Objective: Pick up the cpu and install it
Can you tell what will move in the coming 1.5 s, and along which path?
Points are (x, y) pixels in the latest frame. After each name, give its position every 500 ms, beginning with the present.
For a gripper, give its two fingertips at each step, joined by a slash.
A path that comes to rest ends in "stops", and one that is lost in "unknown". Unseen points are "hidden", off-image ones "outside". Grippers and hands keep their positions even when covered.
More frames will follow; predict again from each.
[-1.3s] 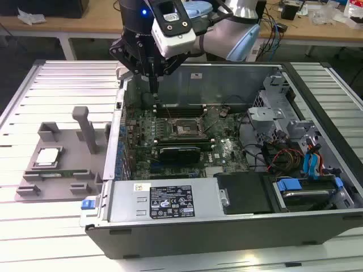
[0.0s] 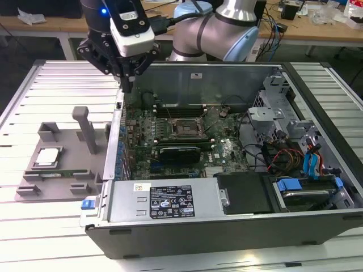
gripper: (133, 96)/(133, 96) (120, 96)/(120, 96) (110, 97)/(110, 97) (101, 97)/(101, 97)

